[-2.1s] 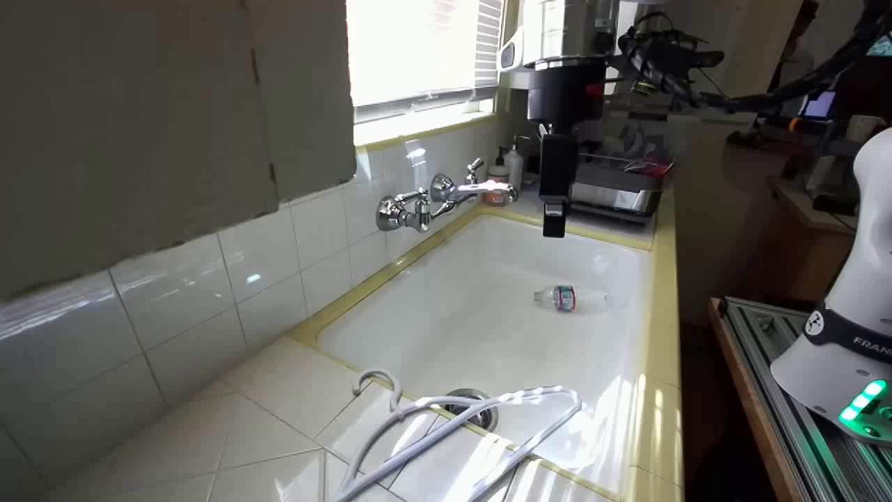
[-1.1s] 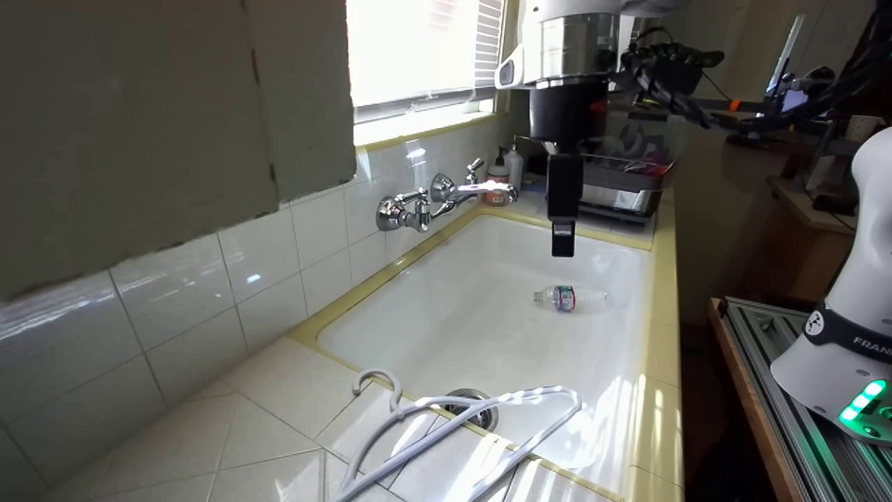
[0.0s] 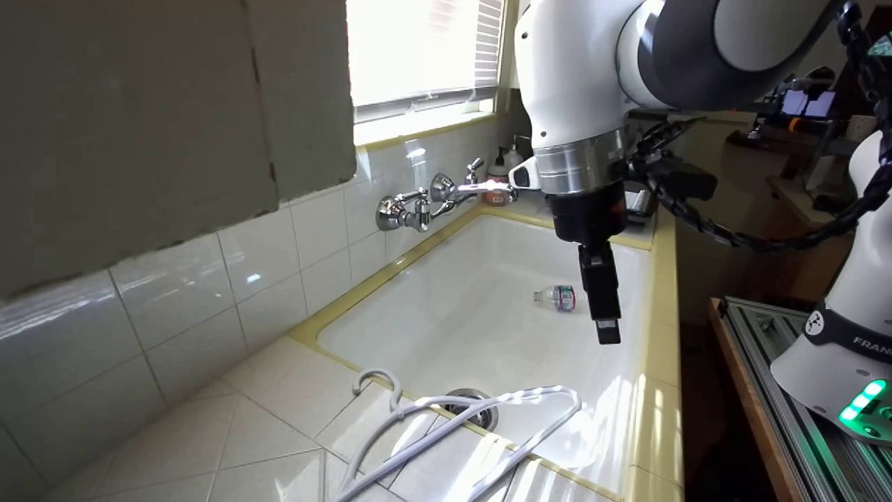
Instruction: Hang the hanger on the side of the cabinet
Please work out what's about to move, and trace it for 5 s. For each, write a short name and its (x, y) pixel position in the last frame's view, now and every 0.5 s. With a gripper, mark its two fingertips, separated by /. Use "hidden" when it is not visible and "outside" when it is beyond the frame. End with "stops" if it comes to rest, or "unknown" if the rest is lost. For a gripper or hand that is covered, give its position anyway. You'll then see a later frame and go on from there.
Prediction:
white plastic hanger with blue grips: (439, 446) (439, 446) (439, 446) (439, 446) (439, 446) (439, 446) (439, 446) (439, 446) (438, 443) (425, 424) (428, 407)
gripper: (601, 300)/(608, 339) (606, 318)/(612, 359) (601, 343)/(608, 386) (582, 350)/(589, 393) (563, 352)/(573, 394) (536, 363)/(548, 407) (519, 372)/(533, 417) (518, 394)/(527, 418) (519, 398)/(523, 410) (508, 366)/(512, 378) (513, 334)/(518, 345)

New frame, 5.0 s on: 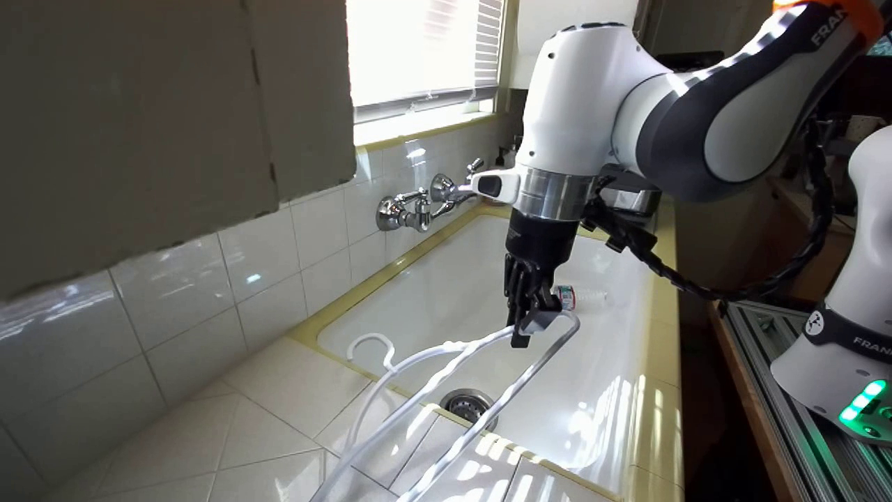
white plastic hanger with blue grips: (428, 407) (435, 397) (453, 395) (482, 421) (506, 441) (507, 445) (507, 445) (507, 445) (507, 445) (507, 446) (500, 442)
gripper: (513, 334)/(518, 345) (514, 313)/(520, 322) (515, 298)/(522, 307) (546, 348)/(554, 357) (568, 391)/(576, 401) (557, 394)/(577, 423) (534, 378)/(564, 421) (512, 367)/(534, 409) (500, 377)/(515, 421) (492, 378)/(502, 423) (492, 372)/(499, 416)

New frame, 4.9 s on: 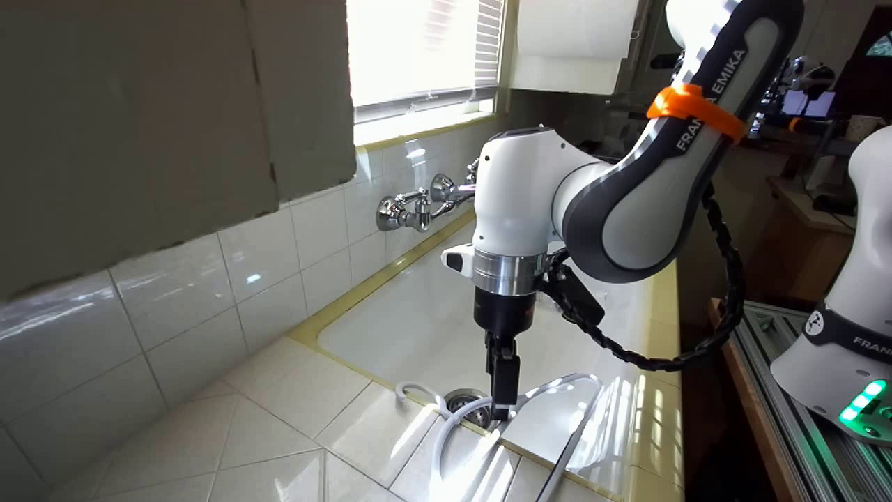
white plastic hanger with blue grips: (500, 442) (500, 442) (500, 441) (500, 439) (500, 439) (500, 439) (500, 439) (500, 439) (497, 437) (493, 438) (481, 419)
gripper: (492, 373)/(499, 416) (492, 373)/(499, 416) (485, 366)/(491, 409) (480, 358)/(499, 401) (482, 356)/(504, 399) (480, 358)/(501, 401) (475, 362)/(501, 405) (469, 365)/(497, 407) (476, 384)/(491, 406) (483, 397)/(487, 403) (467, 383)/(471, 389)

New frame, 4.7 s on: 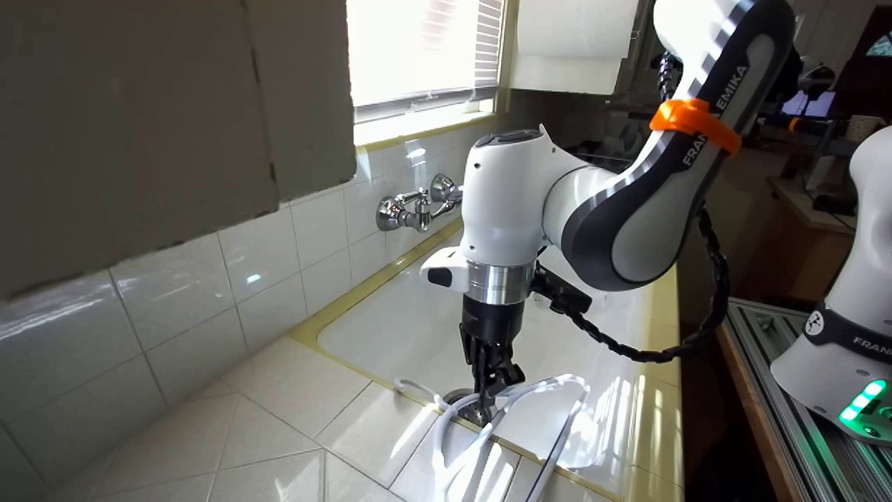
white plastic hanger with blue grips: (492, 439) (476, 409) (471, 370) (503, 314) (533, 282) (534, 280) (535, 279) (515, 207) (503, 140) (494, 77) (474, 31)
gripper: (481, 397)/(485, 403) (459, 364)/(463, 370) (466, 293)/(470, 299) (467, 234)/(472, 241) (471, 199)/(477, 205) (471, 199)/(477, 205) (468, 194)/(474, 201) (428, 121)/(435, 130) (404, 54)/(412, 64) outside outside

